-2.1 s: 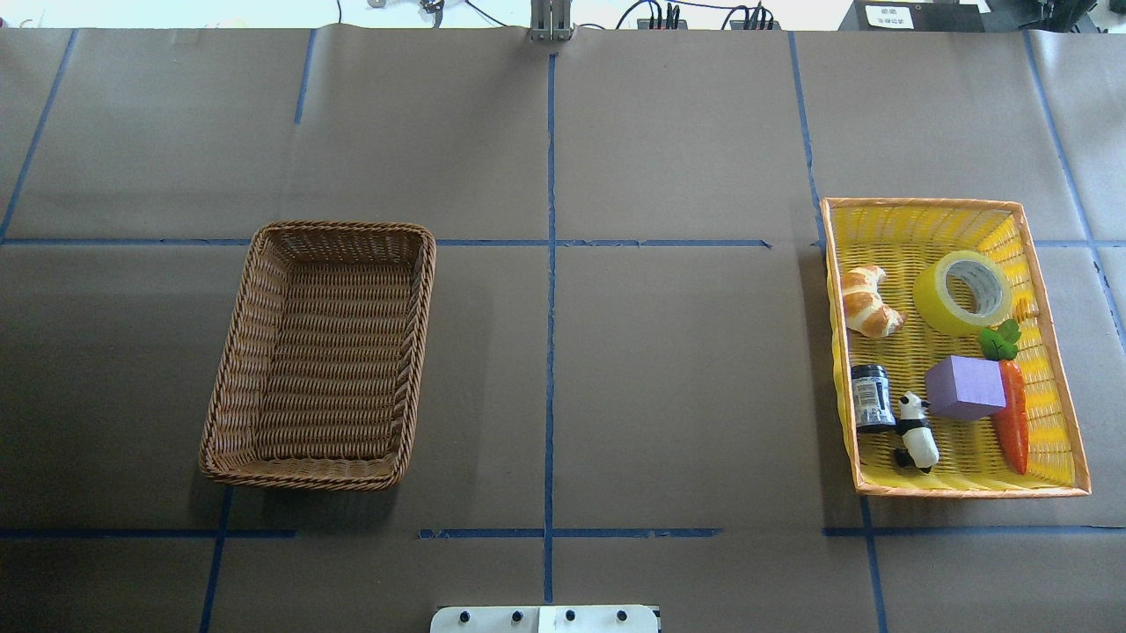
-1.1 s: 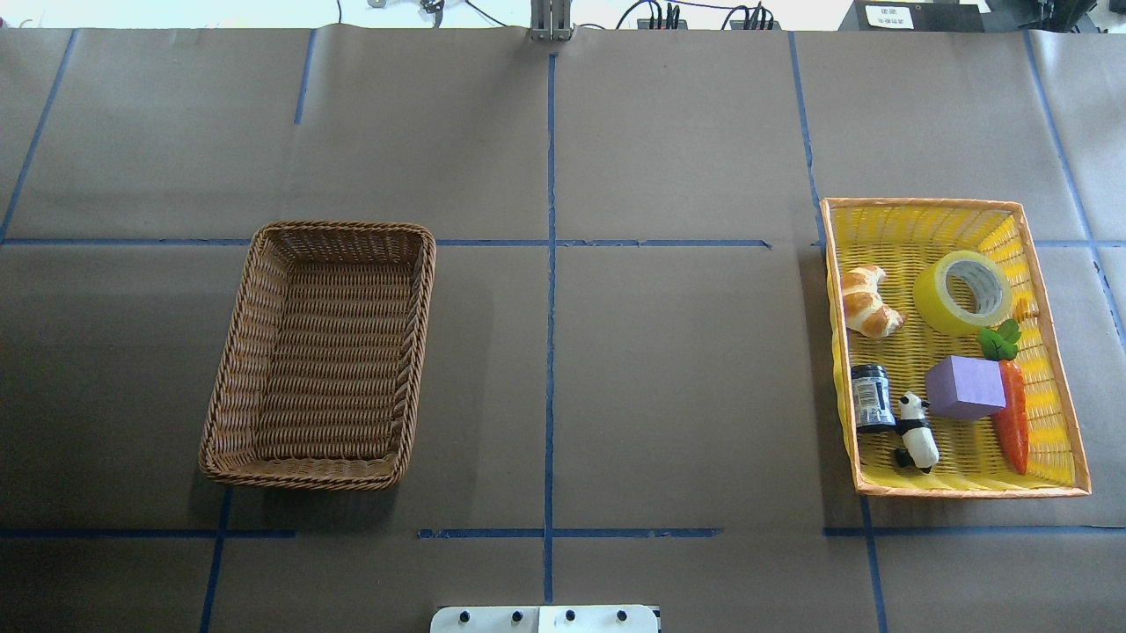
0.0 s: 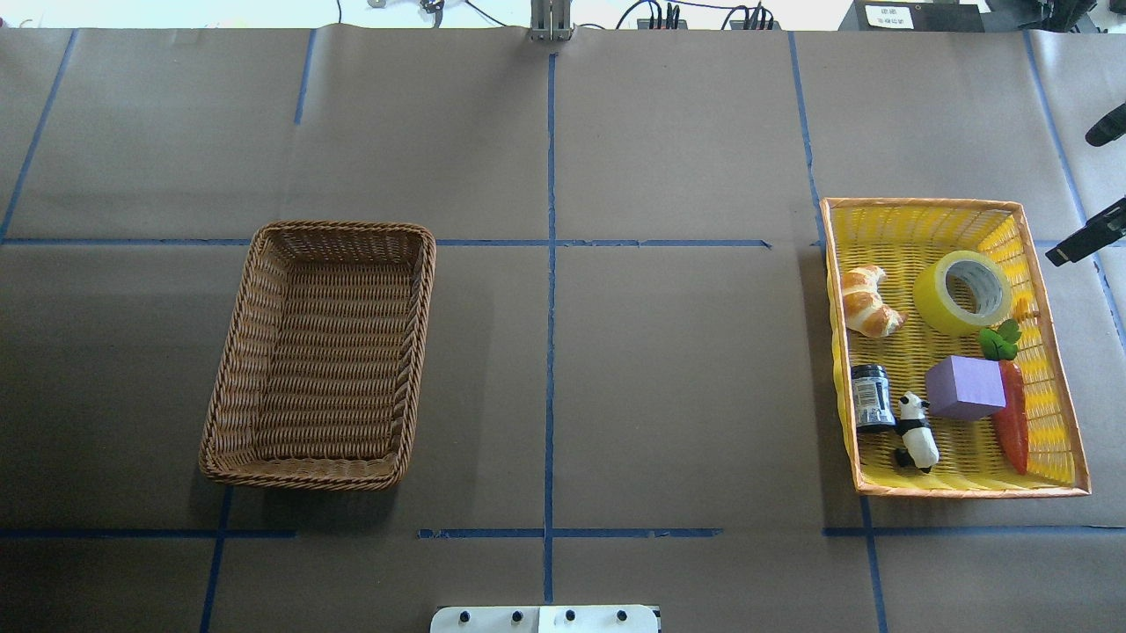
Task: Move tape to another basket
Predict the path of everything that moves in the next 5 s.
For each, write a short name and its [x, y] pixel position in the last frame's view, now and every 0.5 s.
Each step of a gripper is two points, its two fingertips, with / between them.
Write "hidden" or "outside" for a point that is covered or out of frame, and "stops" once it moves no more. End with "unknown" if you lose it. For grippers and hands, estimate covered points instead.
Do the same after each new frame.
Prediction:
yellow tape roll: [962, 292] [962, 292] [962, 292] [962, 292] [960, 292] [967, 278] [982, 250] [979, 224] [936, 177] [879, 158] [802, 177]
robot's left gripper: outside outside outside outside outside outside outside outside outside outside [57, 208]/[106, 199]
robot's right gripper: [1025, 257]/[1071, 225] [985, 267]/[1028, 234] [973, 282]/[1016, 249] [964, 288]/[1006, 257] [966, 286]/[990, 267] [971, 280]/[980, 273] [996, 246]/[1006, 239] [988, 206]/[1000, 203] [953, 175]/[966, 175] [882, 169]/[893, 172] [818, 188]/[827, 192]

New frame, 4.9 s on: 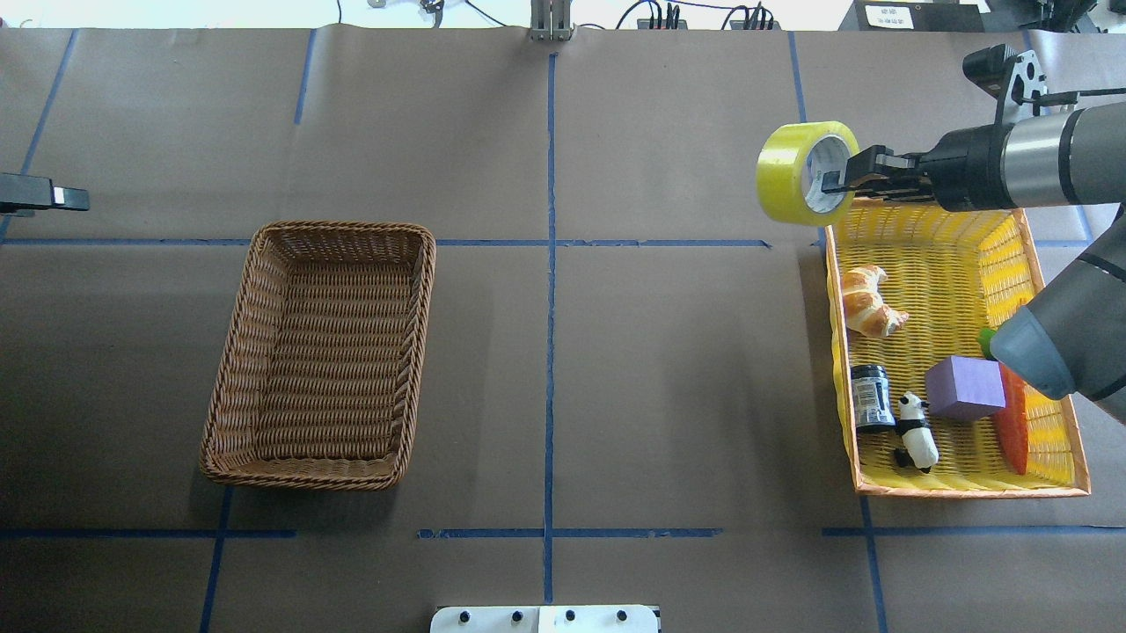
yellow tape roll: [808, 172] [769, 207] [727, 268] [672, 314] [628, 356] [610, 385] [597, 407] [589, 425] [584, 433] stops
robot's left gripper: [37, 204]/[88, 199] [190, 233]/[225, 213] [292, 262]/[311, 229] [353, 292]/[358, 237] [464, 337]/[455, 272] [529, 390]/[521, 324] [568, 414]/[561, 346] [585, 417]/[578, 347] [608, 411]/[605, 338] [625, 425]/[627, 360] [646, 415]/[647, 390]
robot's right gripper: [826, 184]/[836, 188] [777, 218]/[785, 220] [738, 279]/[743, 279] [668, 337]/[671, 339] [629, 363]/[631, 365] [604, 397]/[606, 399] [597, 407]/[599, 409] [589, 426]/[591, 427] [585, 433]/[587, 435] stops

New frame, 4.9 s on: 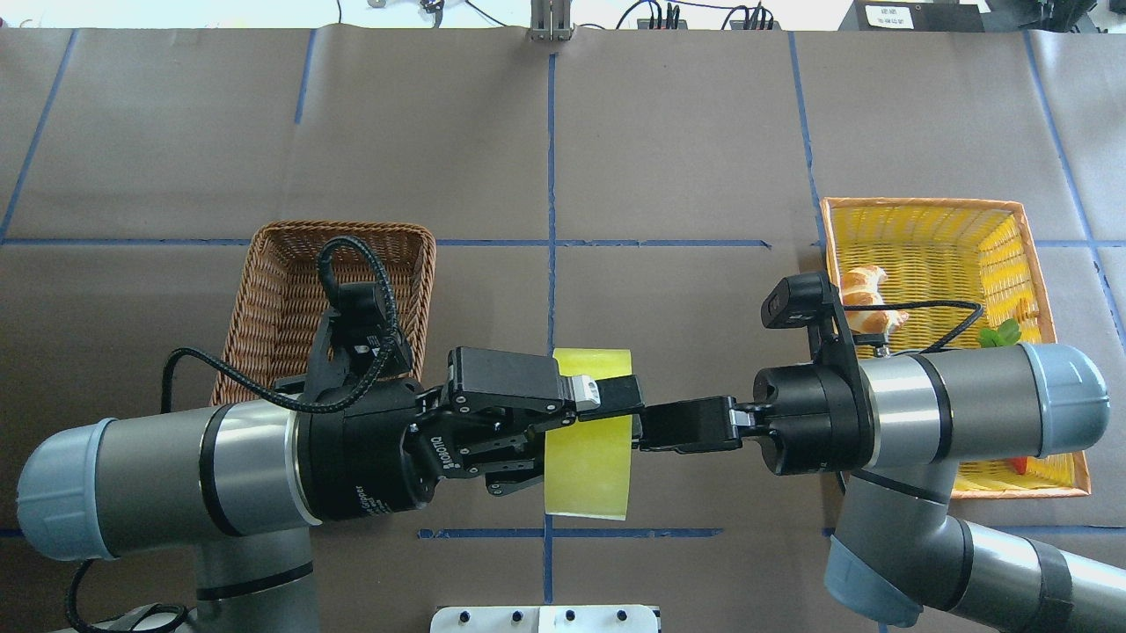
yellow tape roll: [588, 434] [602, 448] [598, 450] [571, 421] [531, 362] [502, 334] [437, 313] [354, 316] [307, 336] [325, 359] [324, 359]
robot's left gripper: [645, 416]/[647, 389] [647, 413]/[648, 396] [643, 412]/[644, 396] [627, 395]/[626, 378] [568, 323]/[567, 307] [544, 307]/[552, 296] [479, 297]/[492, 290] [392, 307]/[406, 303] [345, 332]/[359, 330] [335, 350]/[369, 351] [245, 317]/[316, 337]
robot's right gripper: [584, 433]/[585, 435] [585, 431]/[589, 435] [607, 425]/[611, 432] [647, 434]/[647, 440] [690, 385]/[695, 397] [757, 253]/[788, 284] [800, 221]/[850, 245] [874, 226]/[935, 226] [1030, 228]/[1091, 206] [1087, 241]/outside [1113, 259]/outside

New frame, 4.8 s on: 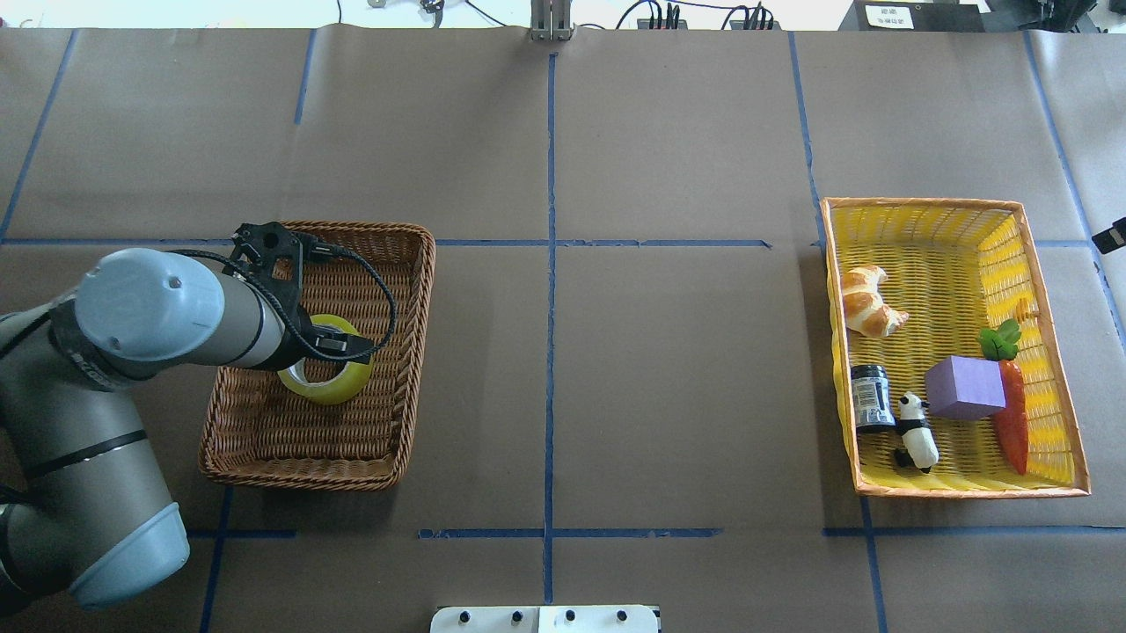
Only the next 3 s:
robot's left gripper: [295, 337]/[359, 349] [125, 273]/[193, 305] outside outside outside outside outside
robot's right gripper: [1099, 247]/outside outside outside outside outside outside outside

